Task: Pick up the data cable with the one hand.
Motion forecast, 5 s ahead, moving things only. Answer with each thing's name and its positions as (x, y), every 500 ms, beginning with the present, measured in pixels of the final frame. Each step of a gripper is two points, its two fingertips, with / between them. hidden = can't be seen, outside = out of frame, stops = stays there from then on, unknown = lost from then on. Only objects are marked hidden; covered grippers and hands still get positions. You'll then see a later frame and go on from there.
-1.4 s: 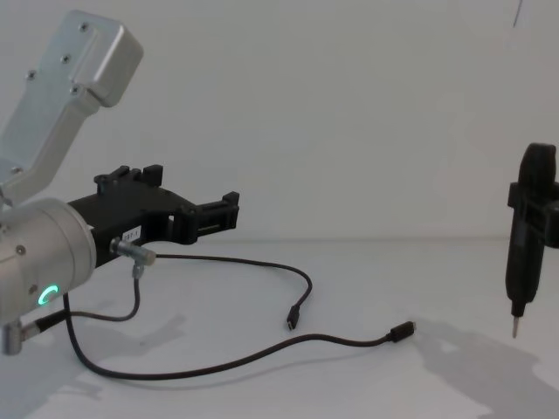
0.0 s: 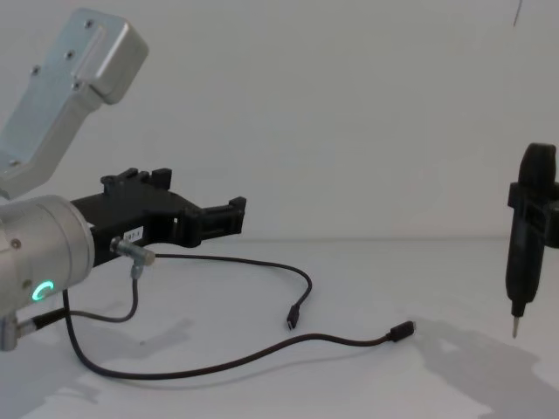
black data cable: (222, 326) (222, 326) (222, 326) (222, 326) (222, 326) (222, 326) (221, 326) (220, 324) (221, 320) (224, 317) (227, 315)
black voltage tester pen: (529, 231) (529, 231) (529, 231) (529, 231) (529, 231) (529, 231) (529, 231) (529, 223) (530, 184) (526, 159) (520, 143)
left gripper: (238, 213)/(162, 180) (257, 232)/(190, 197) (283, 270)/(225, 233) (303, 299)/(249, 263) (322, 326)/(269, 291) (341, 352)/(289, 319) (331, 350)/(300, 328) (323, 346)/(309, 334) (325, 336)/(314, 326) (326, 329)/(315, 320) (325, 324)/(315, 315)
right gripper: (529, 210)/(514, 195) (529, 210)/(514, 195) (529, 210)/(514, 195) (529, 210)/(514, 195) (529, 210)/(514, 195) (529, 210)/(514, 195) (529, 210)/(514, 195) (530, 202)/(514, 187) (533, 157)/(517, 147) (531, 127)/(515, 120) (524, 107)/(510, 103)

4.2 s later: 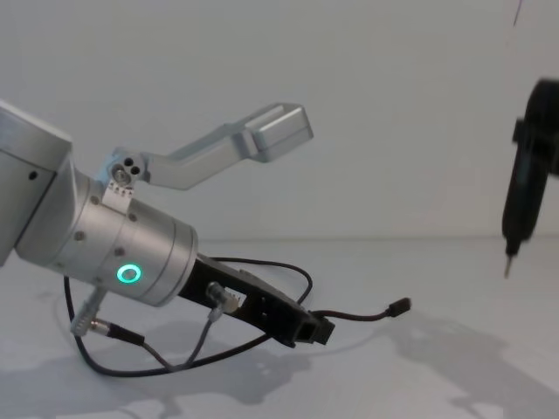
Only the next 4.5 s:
black voltage tester pen: (530, 168) (524, 152) (518, 136) (505, 145) (487, 165) (479, 178) (474, 186) (471, 188) stops
left gripper: (326, 332)/(315, 323) (325, 327)/(315, 318) (325, 322)/(315, 313) stops
right gripper: (535, 140)/(518, 131) (528, 119)/(513, 113) (521, 99)/(508, 96) (504, 105)/(494, 103) (484, 126)/(477, 123) (474, 140)/(469, 136) (469, 148)/(465, 145) (466, 150)/(462, 147) stops

